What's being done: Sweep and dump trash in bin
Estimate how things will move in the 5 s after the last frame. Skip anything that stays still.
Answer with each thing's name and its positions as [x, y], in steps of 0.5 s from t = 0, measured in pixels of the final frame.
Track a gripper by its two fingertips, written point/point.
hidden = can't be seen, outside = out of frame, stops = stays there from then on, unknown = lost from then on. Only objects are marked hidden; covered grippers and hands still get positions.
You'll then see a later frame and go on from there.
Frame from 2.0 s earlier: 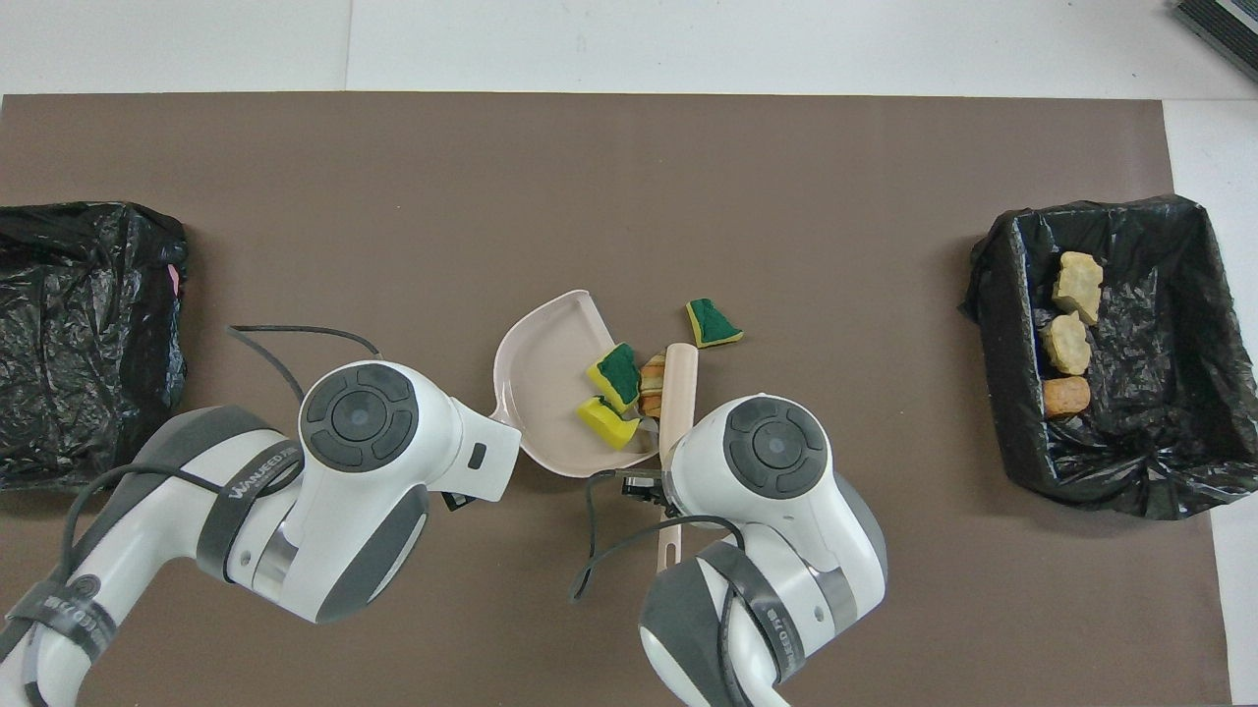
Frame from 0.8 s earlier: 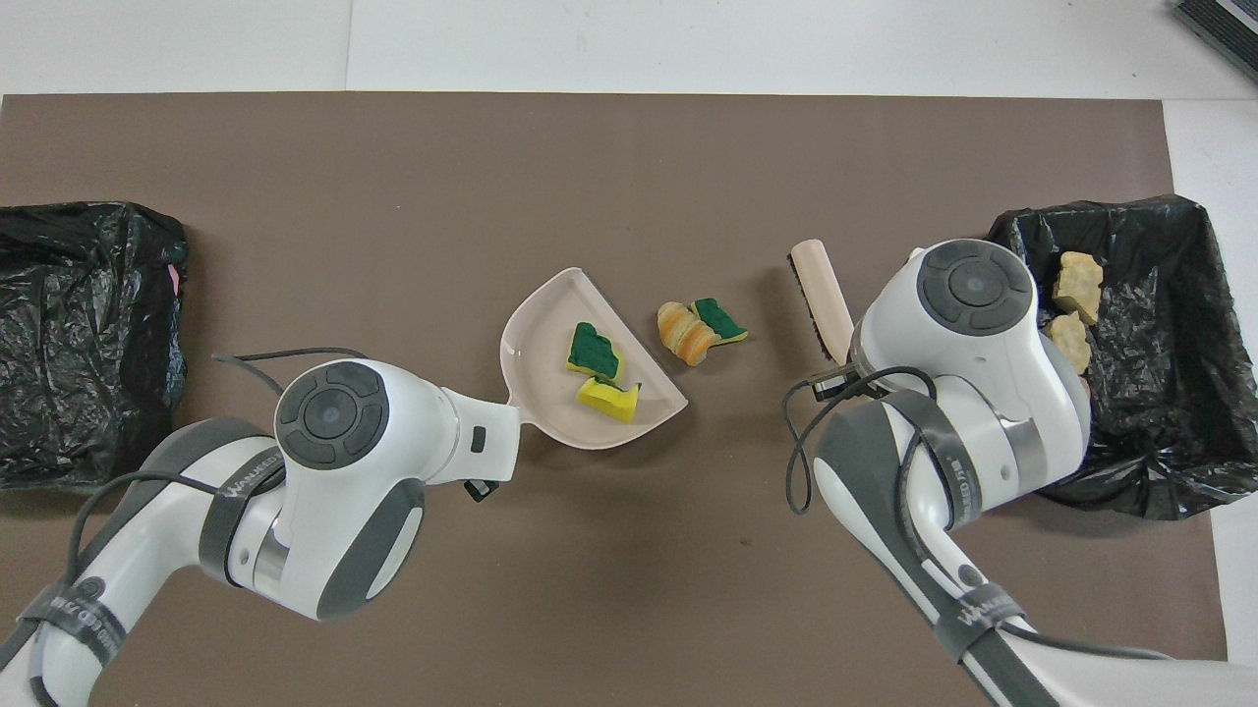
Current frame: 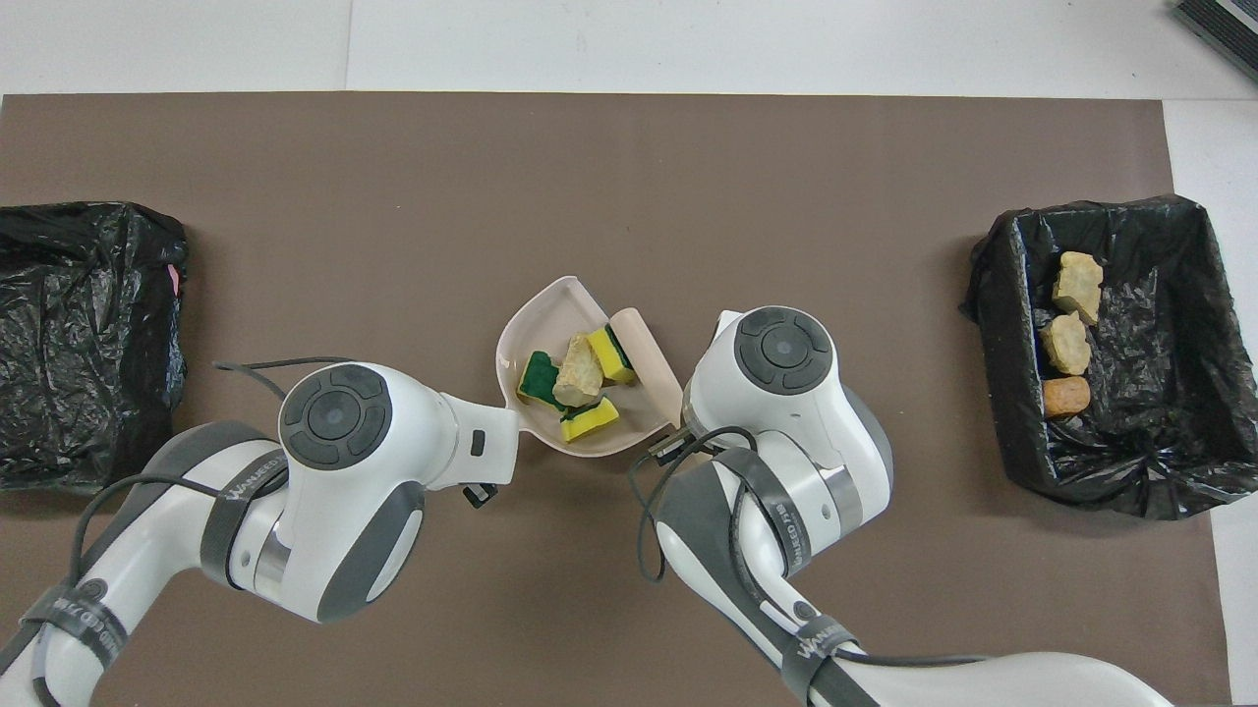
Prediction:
pale pink dustpan: [562, 379] [545, 334] [528, 320] [521, 351] [518, 366] [516, 362] [513, 340] [512, 319] [516, 325] [518, 347] [519, 357]
beige hand brush: [678, 401] [711, 387] [727, 433] [740, 409] [698, 407] [647, 419] [653, 413] [680, 397] [698, 381] [706, 371] [680, 381]
green and yellow sponge piece: [541, 379] [523, 346] [504, 332] [494, 360] [490, 373] [490, 368] [491, 348] [492, 328] [494, 335] [495, 355] [495, 365]
green and yellow sponge piece: [590, 418] [588, 383] [572, 366] [562, 397] [556, 413] [555, 409] [558, 386] [564, 360] [566, 365] [565, 386] [564, 397]
green and yellow sponge piece: [611, 352] [635, 330] [648, 311] [651, 308] [619, 314] [586, 319] [593, 310] [611, 293] [618, 290] [619, 308] [612, 323]
bread piece: [578, 371] [566, 340] [547, 323] [539, 353] [536, 369] [535, 365] [535, 341] [538, 319] [541, 323] [541, 345] [541, 355]
robot's left gripper: [478, 459]/[463, 440] [470, 430]/[453, 412] [451, 414]/[432, 398] [431, 449]/[414, 430] [431, 456]/[415, 437] [427, 447]/[411, 428] [434, 425]/[416, 407] [447, 410]/[428, 393] [447, 421]/[428, 405] [442, 446]/[424, 429] [442, 448]/[424, 431]
robot's right gripper: [677, 445]/[660, 454] [737, 436]/[717, 444] [742, 483]/[719, 486] [776, 437]/[756, 440] [719, 431]/[701, 435] [669, 451]/[652, 459] [680, 465]/[661, 474] [726, 423]/[707, 432] [723, 433]/[704, 441] [751, 403]/[733, 410] [709, 411]/[692, 420]

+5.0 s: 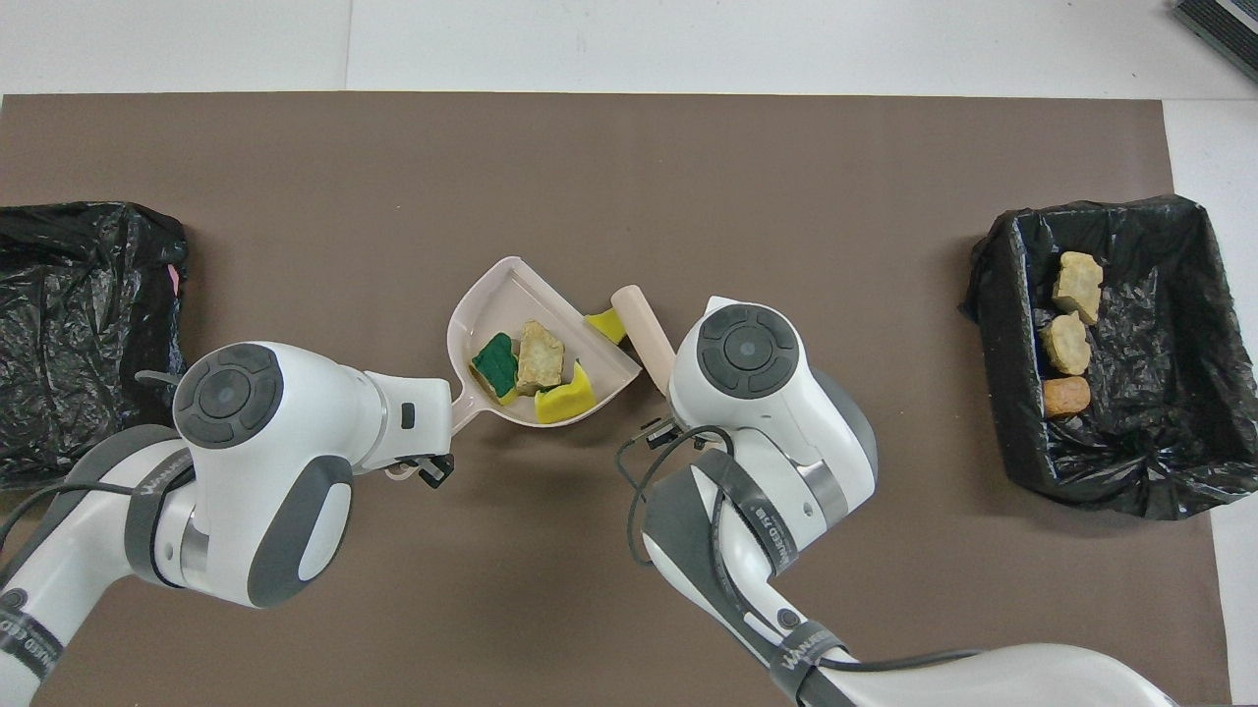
pale pink dustpan: [519, 357] [519, 357] [519, 357] [519, 357] [511, 352] [452, 327] [310, 311] [190, 294] [75, 326] [4, 353] hidden
beige hand brush: [676, 383] [634, 406] [592, 430] [605, 455] [602, 532] [607, 582] [600, 593] stops
green and yellow sponge piece: [495, 365] [495, 365] [495, 365] [495, 365] [488, 361] [429, 339] [287, 323] [167, 307] hidden hidden hidden
green and yellow sponge piece: [564, 397] [554, 401] [545, 404] [548, 403] [545, 399] [487, 370] [355, 341] [239, 321] [96, 355] [2, 383] hidden
green and yellow sponge piece: [611, 324] [595, 338] [578, 351] [591, 373] [582, 366] [525, 335] [395, 298] [282, 275] [127, 314] [24, 348] hidden
bread piece: [541, 355] [538, 355] [535, 355] [538, 354] [533, 350] [472, 325] [332, 300] [214, 278] hidden hidden hidden
robot's left gripper: [442, 448]/[424, 431] [441, 448]/[424, 431] [441, 448]/[424, 431] [441, 447]/[424, 430] [432, 442]/[414, 426] [366, 424]/[346, 409] [218, 419]/[196, 406] [10, 425]/outside outside outside outside
robot's right gripper: [705, 414]/[688, 422] [664, 431]/[646, 439] [626, 480]/[606, 487] [632, 511]/[610, 515] [618, 592]/[594, 591] [626, 631]/[604, 632] [616, 633]/[595, 634] [624, 626]/[576, 629] [694, 553]/[606, 561] [833, 439]/[739, 467] [1012, 361]/[921, 390]

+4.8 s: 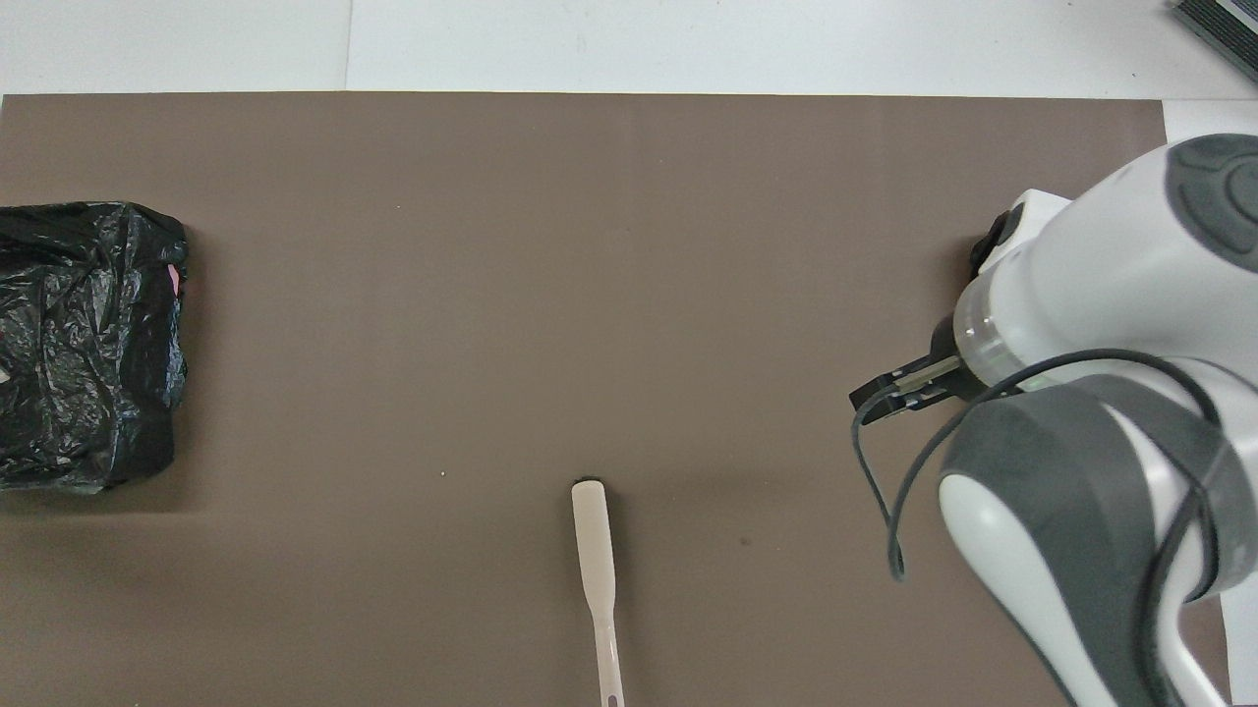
pale pink dustpan: hidden hidden hidden hidden hidden hidden hidden [4, 228] [72, 228] [293, 232] [481, 230]
green and yellow sponge piece: hidden [37, 346] [55, 347] [63, 348] [63, 348] [63, 348] [63, 348] [63, 348] [63, 348] hidden hidden
green and yellow sponge piece: hidden hidden hidden hidden hidden hidden [8, 320] [42, 298] [59, 287] hidden [59, 287]
robot's left gripper: outside outside outside outside outside outside outside outside outside [222, 354]/[191, 337] [481, 346]/[452, 343]
robot's right gripper: [952, 375]/[862, 410] [1083, 353]/[989, 371] [1143, 353]/[1046, 362] [1177, 357]/[1076, 362] stops

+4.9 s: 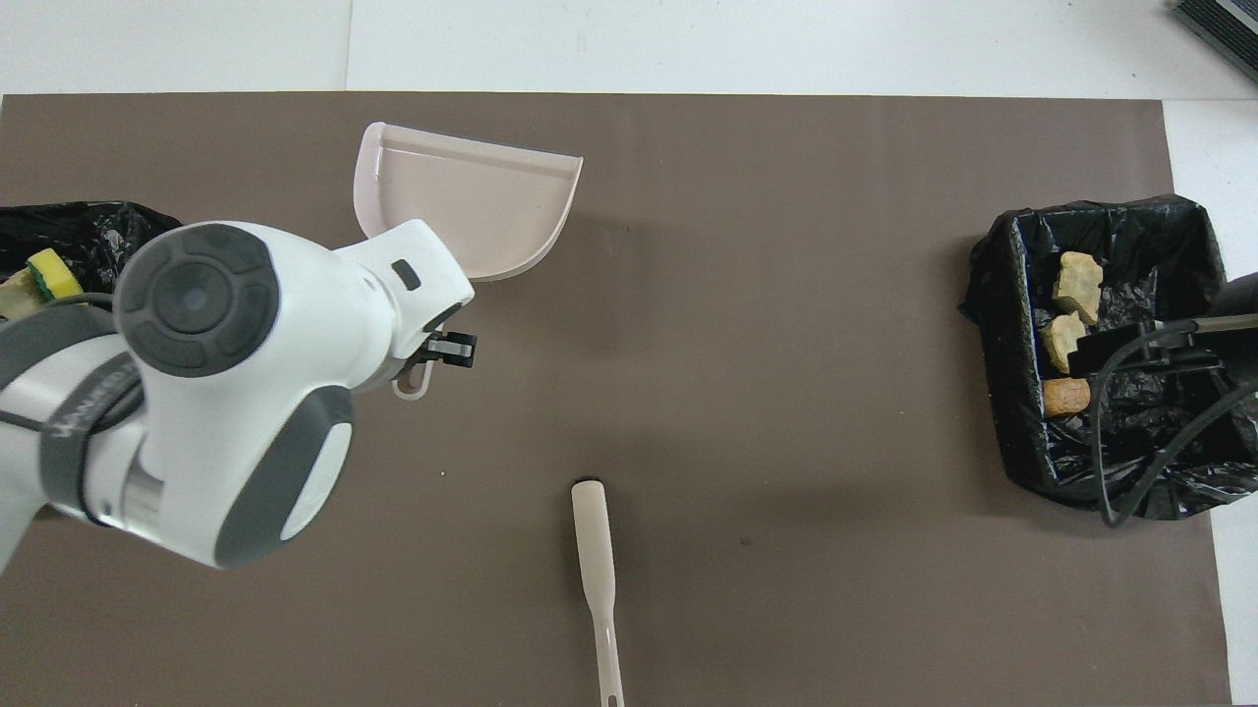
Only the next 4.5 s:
pale pink dustpan: [462, 224] [548, 253] [608, 283] [616, 308] stops
robot's left gripper: [435, 345]/[405, 340] [593, 379]/[567, 376] [619, 396]/[593, 394] [609, 406]/[584, 404] [621, 401]/[551, 405] [491, 306]/[417, 324] [330, 310]/[248, 317] [195, 334]/[104, 335] [116, 350]/[7, 347] [125, 375]/[15, 376]

